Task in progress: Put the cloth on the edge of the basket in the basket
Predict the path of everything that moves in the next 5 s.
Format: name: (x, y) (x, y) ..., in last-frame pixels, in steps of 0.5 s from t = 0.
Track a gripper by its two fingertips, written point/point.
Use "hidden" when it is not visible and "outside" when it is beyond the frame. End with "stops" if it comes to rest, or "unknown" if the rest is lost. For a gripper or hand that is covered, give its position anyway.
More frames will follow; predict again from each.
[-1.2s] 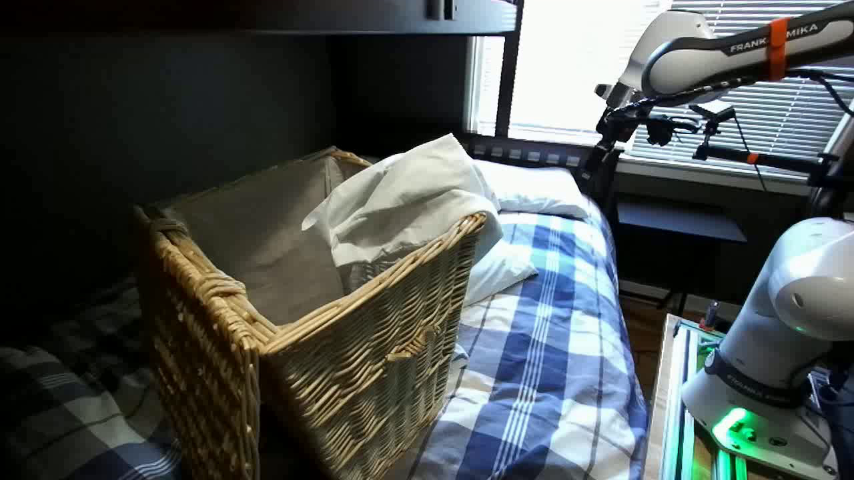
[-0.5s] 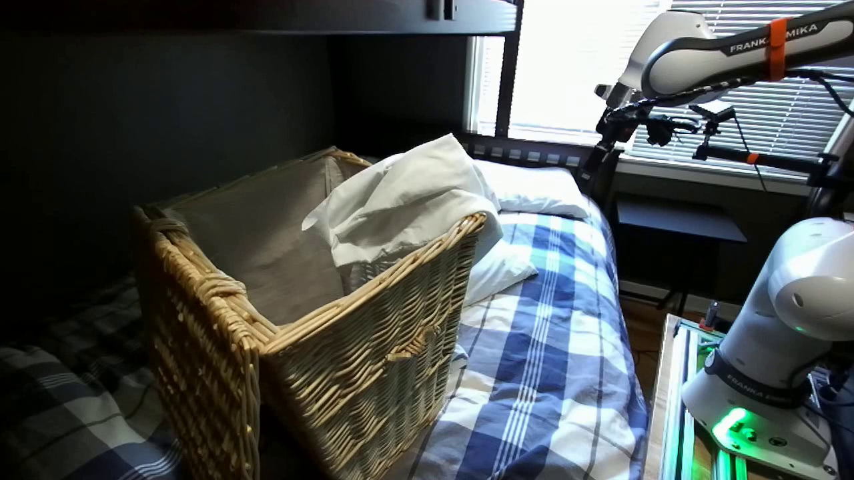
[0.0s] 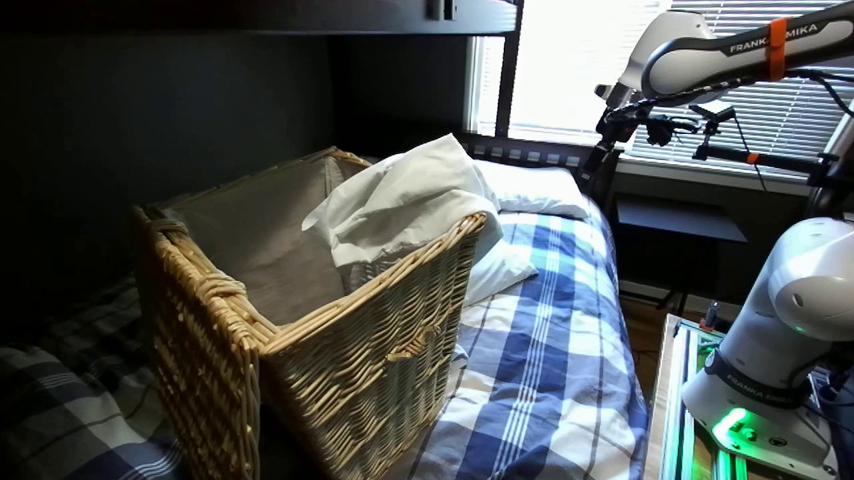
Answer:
white cloth: (407, 201) (407, 201) (407, 201) (407, 201) (407, 201) (407, 201) (407, 201) (407, 201) (407, 201) (413, 199) (427, 194)
gripper: (590, 174)/(581, 186) (580, 183)/(569, 189) (564, 204)/(544, 203) (543, 226)/(513, 218) (518, 245)/(483, 229) (512, 246)/(478, 229) (489, 236)/(455, 211) (478, 254)/(444, 233) (459, 258)/(442, 248) (448, 250)/(447, 249) (469, 217)/(468, 216)

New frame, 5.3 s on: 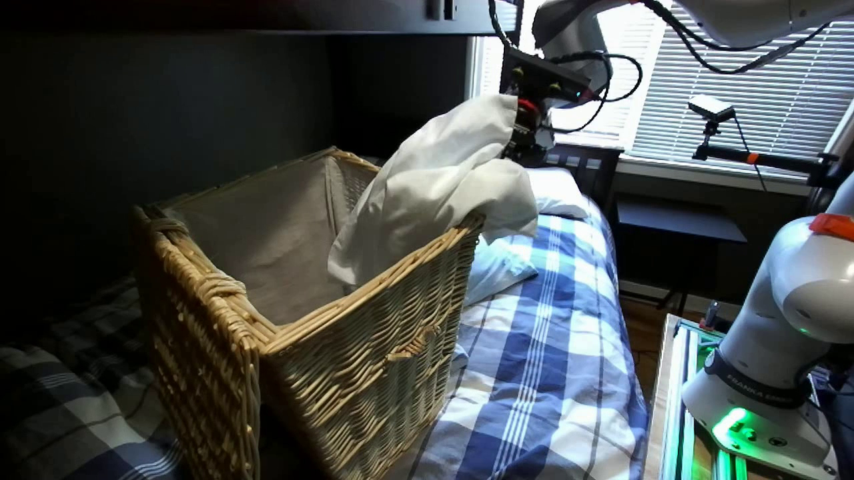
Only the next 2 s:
white cloth: (434, 191) (424, 213) (419, 227) hidden hidden
gripper: (493, 179)/(492, 178) (470, 160)/(468, 159) (393, 184)/(392, 183) (359, 188)/(353, 178) (395, 187)/(371, 156)

